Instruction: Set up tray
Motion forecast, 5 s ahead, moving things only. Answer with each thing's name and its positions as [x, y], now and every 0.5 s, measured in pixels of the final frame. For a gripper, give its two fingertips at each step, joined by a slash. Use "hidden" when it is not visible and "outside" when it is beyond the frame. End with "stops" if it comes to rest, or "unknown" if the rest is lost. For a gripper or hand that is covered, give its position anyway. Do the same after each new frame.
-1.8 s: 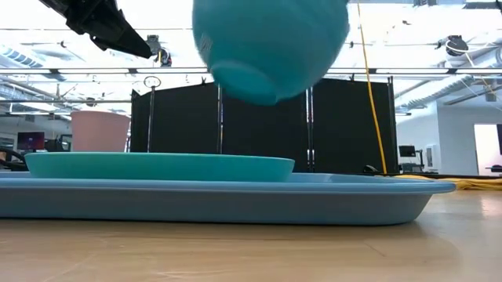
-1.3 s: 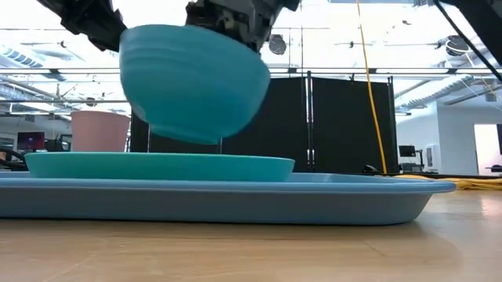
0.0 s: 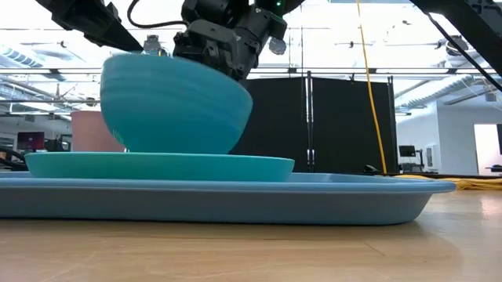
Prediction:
teal bowl: [175, 108] [177, 120] [179, 132] [179, 132] [179, 132] [179, 132] [175, 132] [171, 132] [176, 129] stops
robot's right gripper: [191, 128]/[191, 128] [197, 138]/[197, 139] [190, 133]/[194, 139] [179, 123]/[185, 132] [181, 129]/[186, 136] [164, 142]/[169, 149] [146, 128]/[152, 137] [148, 113]/[153, 122] [147, 83]/[150, 94] [224, 50]/[224, 60] [300, 108]/[300, 108]

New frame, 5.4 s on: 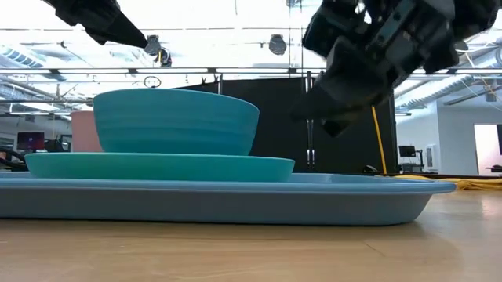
teal bowl: [176, 129] [176, 129] [175, 129] [156, 128] [149, 128] [149, 128] [149, 128] [149, 128] [138, 129] stops
robot's left gripper: [148, 44]/[144, 39] [147, 45]/[144, 40] [147, 45]/[144, 40] [147, 45]/[144, 40] [141, 46]/[136, 40] [133, 70]/[125, 62] [140, 82]/[137, 79] [135, 97]/[135, 96] [149, 139]/[149, 139] [169, 122]/[168, 121] [181, 148]/[181, 147]
robot's right gripper: [289, 113]/[289, 113] [265, 114]/[265, 114] [256, 107]/[256, 107] [254, 121]/[254, 121] [269, 99]/[269, 99] [269, 95]/[269, 95] [267, 99]/[267, 99] [267, 100]/[267, 100] [265, 104]/[265, 104] [264, 110]/[264, 110] [262, 111]/[262, 111]

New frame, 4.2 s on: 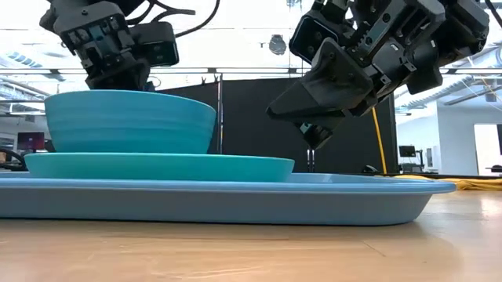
teal bowl: [130, 129] [134, 130] [138, 131] [141, 132] [151, 132] [158, 133] [158, 133] [158, 133] [157, 133] [152, 133] [145, 133]
turquoise plate: [160, 169] [160, 169] [160, 169] [160, 169] [160, 169] [160, 169] [160, 169] [160, 169] [159, 169] [152, 169] [142, 169]
blue tray: [216, 198] [216, 198] [216, 198] [216, 198] [216, 198] [216, 198] [216, 198] [216, 198] [214, 198] [209, 198] [206, 198]
robot's left gripper: [158, 134]/[157, 133] [175, 123]/[175, 122] [189, 142]/[189, 142] [204, 132]/[204, 131] [217, 119]/[217, 118] [231, 96]/[231, 96] [197, 25]/[197, 25] [103, 63]/[103, 62] [54, 92]/[54, 91] [53, 131]/[53, 131] [68, 134]/[68, 133]
robot's right gripper: [266, 109]/[266, 109] [263, 110]/[263, 110] [262, 112]/[262, 112] [262, 111]/[262, 111] [261, 111]/[261, 111] [258, 114]/[258, 114] [286, 126]/[286, 126] [308, 153]/[308, 153] [303, 182]/[303, 182] [290, 178]/[290, 178] [280, 168]/[280, 168]

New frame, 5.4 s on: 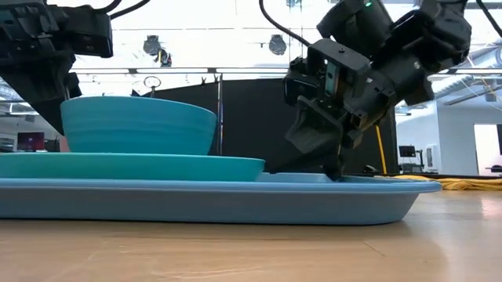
pink cup: [86, 146] [98, 147] stops
blue tray: [206, 198] [225, 199] stops
robot's left gripper: [71, 134]/[70, 133] [73, 123]/[72, 121] [98, 69]/[97, 68] [125, 27]/[125, 27] stops
robot's right gripper: [267, 169]/[267, 170] [270, 148]/[270, 148] [268, 116]/[268, 116] [260, 68]/[260, 68] [299, 121]/[302, 119] [393, 144]/[399, 135] [445, 161]/[453, 148] [445, 184]/[453, 172] [465, 190]/[470, 177] [472, 196]/[475, 188] [466, 194]/[466, 194]

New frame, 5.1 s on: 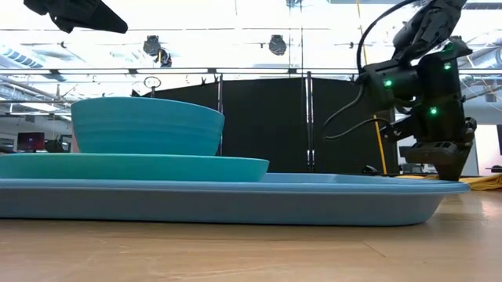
yellow cloth napkin: [453, 182] [431, 177] [391, 168] [379, 150] [389, 147] [407, 164] [415, 167] [422, 171] [424, 172] [424, 172] [414, 172]
robot's left gripper: [128, 28]/[127, 27] [128, 28]/[127, 26] [128, 28]/[127, 27] [128, 29]/[127, 27] [128, 28]/[127, 27] [128, 29]/[127, 27] [127, 32]/[127, 30] [132, 41]/[132, 39] stops
robot's right gripper: [462, 193]/[462, 193] [430, 171]/[431, 171] [378, 154]/[378, 154] [356, 115]/[356, 115] [363, 88]/[363, 88] [372, 143]/[372, 143] [361, 99]/[355, 118] [374, 112]/[368, 141] [405, 142]/[408, 156] [432, 189]/[443, 199] [394, 175]/[402, 185]

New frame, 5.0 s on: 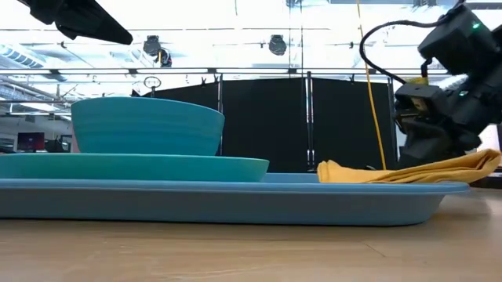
yellow cloth napkin: [414, 172] [403, 168] [395, 168] [388, 163] [382, 161] [383, 166] [384, 171] [374, 172] [364, 174] [362, 174] [345, 183]
robot's left gripper: [133, 40]/[132, 38] [133, 40]/[132, 38] [133, 40]/[132, 38] [133, 40]/[132, 39] [133, 40]/[132, 39] [133, 40]/[132, 39] [136, 45]/[136, 44] [136, 45]/[136, 44] [138, 52]/[138, 51] stops
robot's right gripper: [394, 175]/[402, 185] [371, 148]/[375, 157] [356, 150]/[358, 154] [341, 123]/[341, 124] [346, 131]/[346, 135] [336, 102]/[335, 117] [345, 115]/[345, 117] [342, 186]/[342, 186] [303, 177]/[303, 177] [330, 183]/[330, 183] [323, 198]/[323, 198]

